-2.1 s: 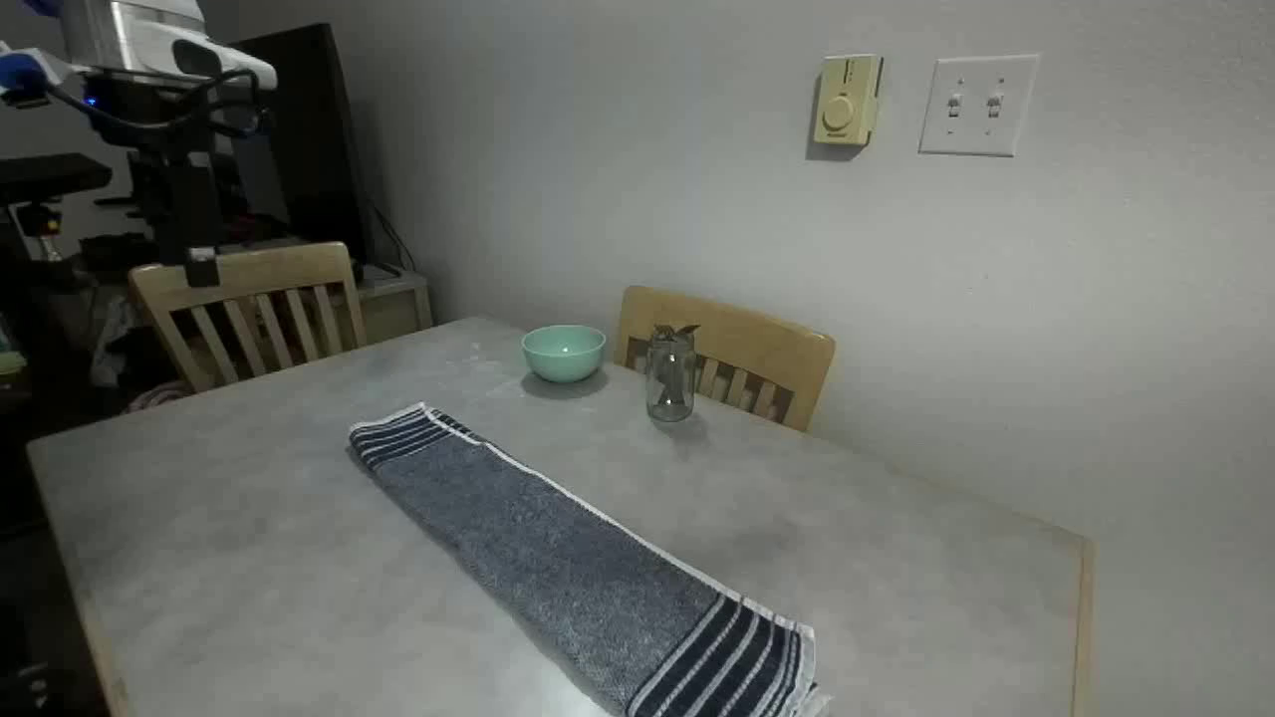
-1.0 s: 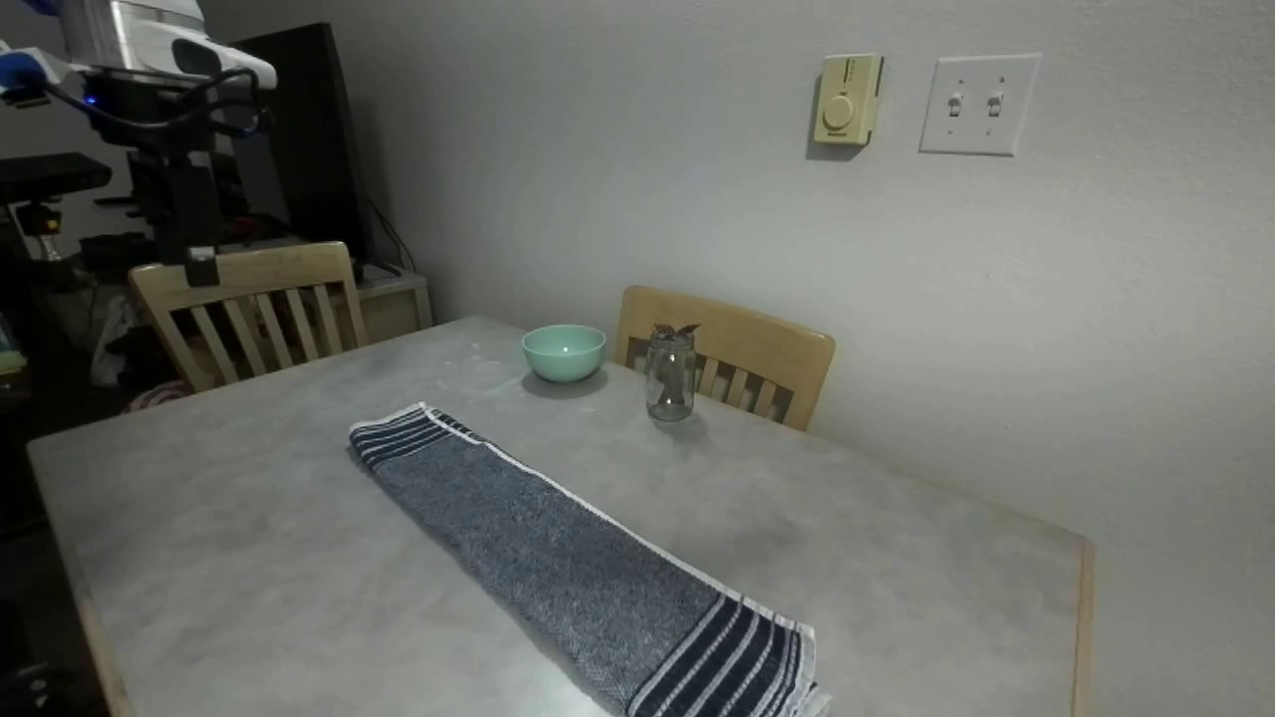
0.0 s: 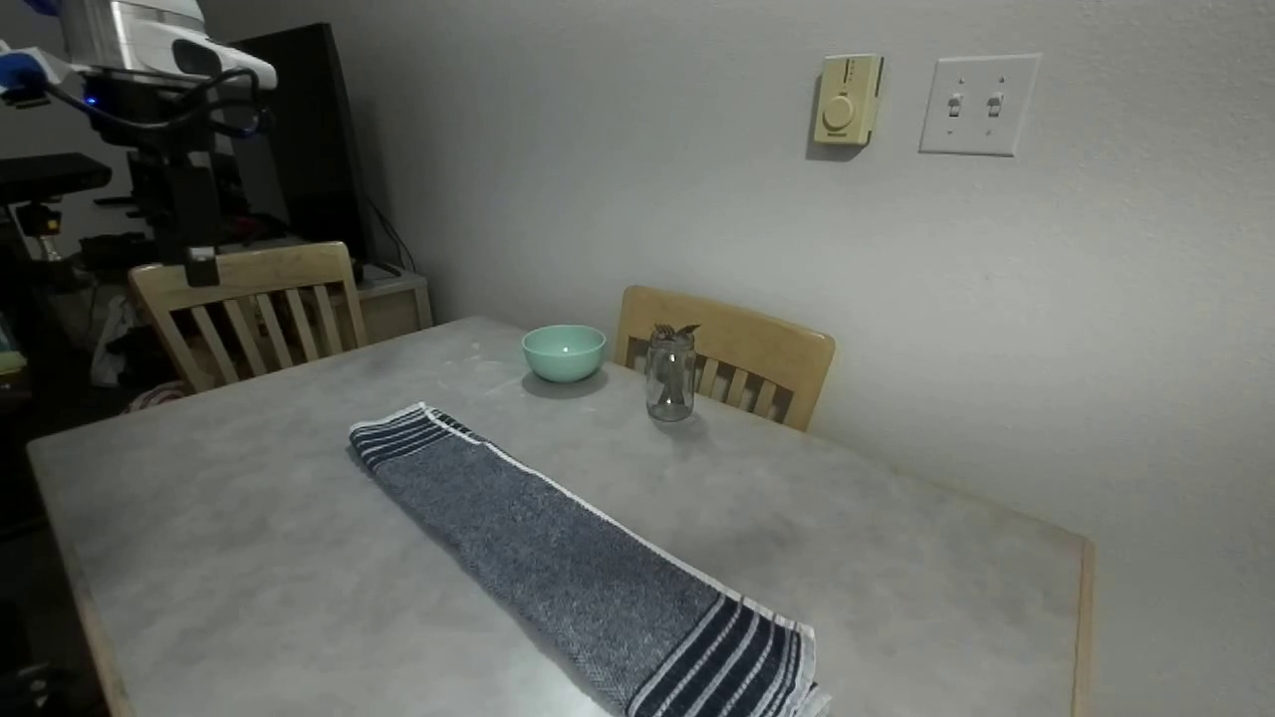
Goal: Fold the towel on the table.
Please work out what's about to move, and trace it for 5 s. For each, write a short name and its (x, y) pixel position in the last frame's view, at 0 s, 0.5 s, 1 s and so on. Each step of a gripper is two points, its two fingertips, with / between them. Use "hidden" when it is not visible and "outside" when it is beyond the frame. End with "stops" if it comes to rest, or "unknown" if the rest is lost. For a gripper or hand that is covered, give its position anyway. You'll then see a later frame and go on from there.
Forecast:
gripper: (210, 281)/(180, 262) (237, 297)/(200, 287) (297, 336)/(245, 326) (301, 343)/(254, 332) (312, 345)/(274, 326) (327, 355)/(283, 333) (340, 355)/(307, 336) (380, 390)/(348, 370) (401, 424)/(363, 405) (399, 422)/(365, 405) (396, 421)/(371, 413)

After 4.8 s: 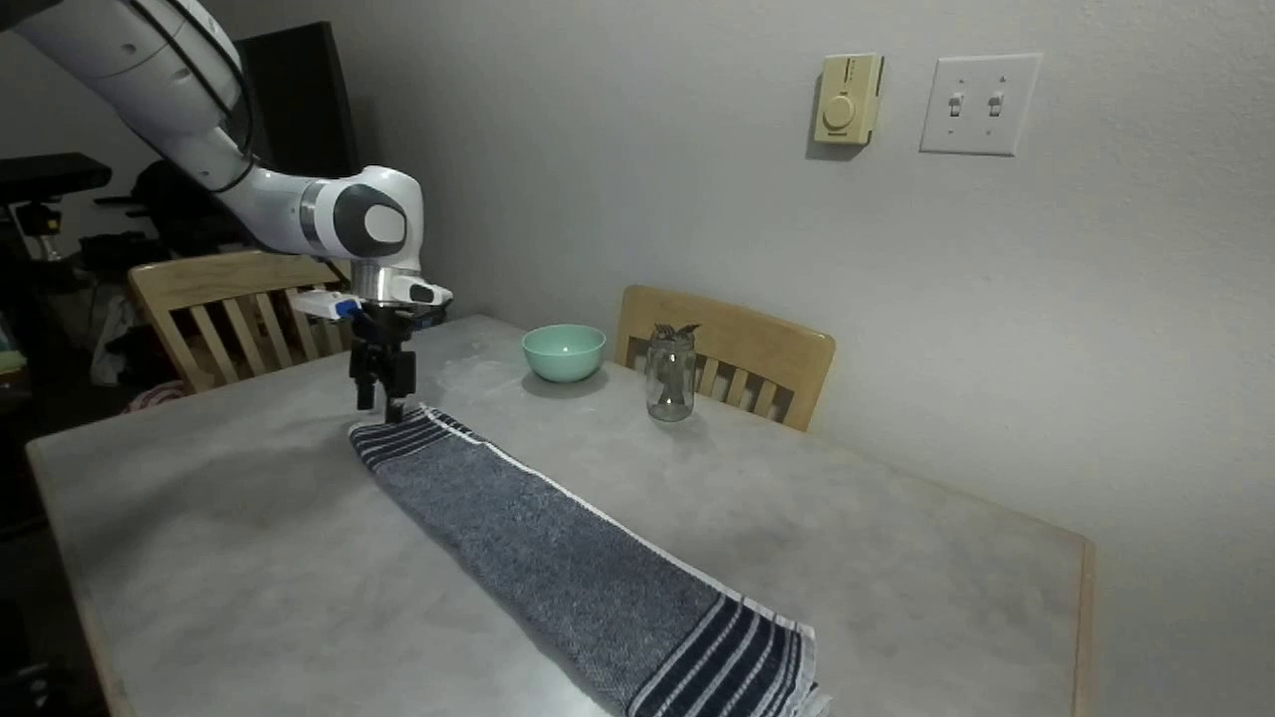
blue striped towel: (586, 572) (586, 572) (586, 572) (586, 572) (565, 557) (539, 539) (521, 524) (512, 513) stops
gripper: (395, 420)/(367, 408) (403, 427)/(376, 421) (415, 431)/(385, 425) (416, 430)/(398, 426) (413, 426)/(410, 426) (381, 400)/(377, 400) (367, 374)/(364, 374) (363, 340)/(359, 339) (364, 337)/(360, 337) (375, 358)/(370, 358) (368, 361)/(363, 361)

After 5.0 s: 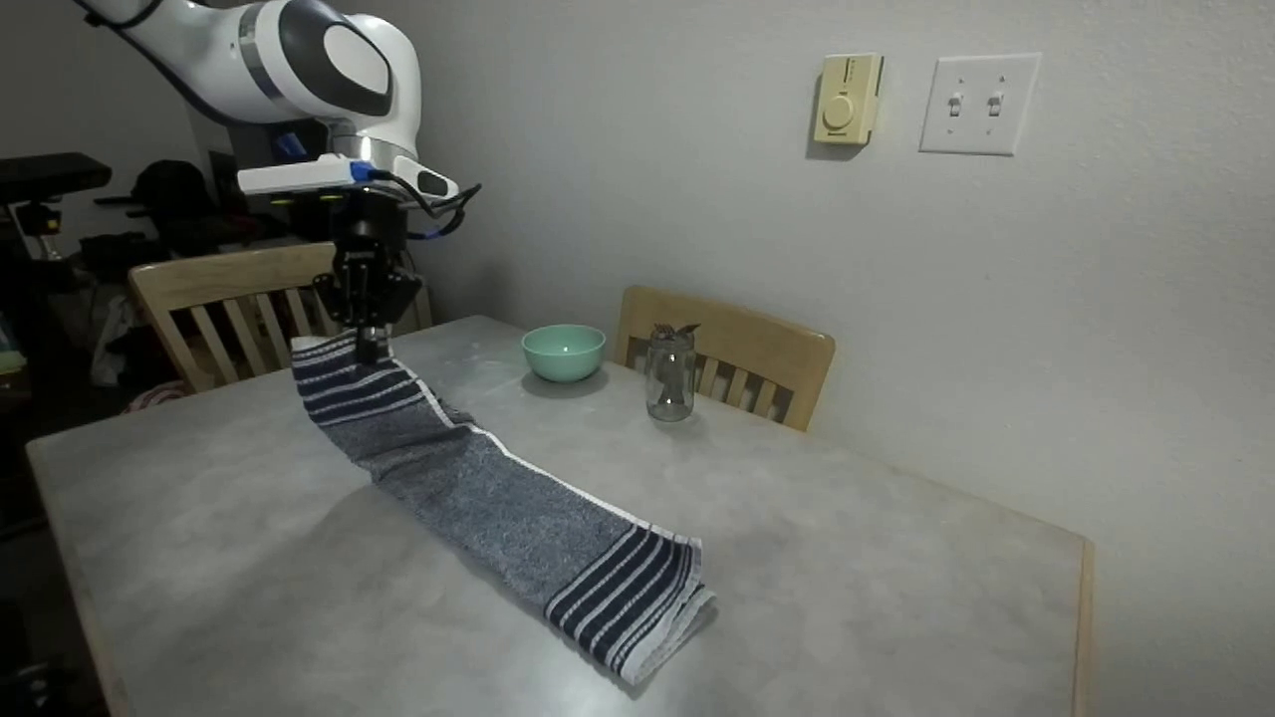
blue striped towel: (506, 514) (516, 517) (546, 521) (561, 536) (571, 549) (574, 548) (577, 537) (576, 545) (577, 552) (579, 561) (587, 582)
gripper: (368, 361)/(363, 361) (382, 365)/(378, 365) (479, 357)/(473, 358) (547, 400)/(539, 402) (582, 448)/(574, 449) (602, 436)/(594, 437) (628, 406)/(620, 407) (623, 407)/(615, 407) (621, 494)/(613, 492) (654, 475)/(646, 474) (677, 481)/(630, 471)

